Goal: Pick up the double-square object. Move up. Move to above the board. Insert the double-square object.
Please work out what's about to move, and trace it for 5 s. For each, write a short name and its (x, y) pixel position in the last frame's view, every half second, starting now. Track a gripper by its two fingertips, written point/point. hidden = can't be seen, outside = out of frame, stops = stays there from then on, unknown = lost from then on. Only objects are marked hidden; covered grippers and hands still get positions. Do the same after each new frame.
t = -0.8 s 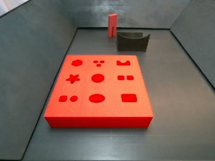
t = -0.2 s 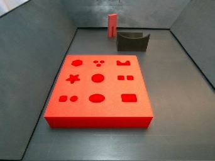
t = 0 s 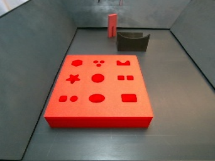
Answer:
red double-square peg: (112, 26) (112, 26) (112, 26) (112, 26) (112, 26) (113, 24) (113, 16) (114, 6) hidden hidden hidden
gripper: (121, 6)/(101, 4) (121, 14)/(104, 10) (122, 23)/(108, 18) (117, 21)/(109, 18) (117, 21)/(111, 19) (117, 21)/(110, 18) (118, 10)/(111, 8) outside outside outside outside

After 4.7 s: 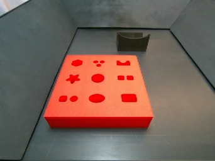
red double-square peg: hidden hidden hidden hidden hidden hidden (111, 18) (109, 25) (114, 33) (115, 39) (117, 47)
gripper: outside outside outside outside outside outside outside (118, 13)/(105, 9) (122, 25)/(112, 20) (119, 33)/(115, 27) (118, 44)/(118, 37)

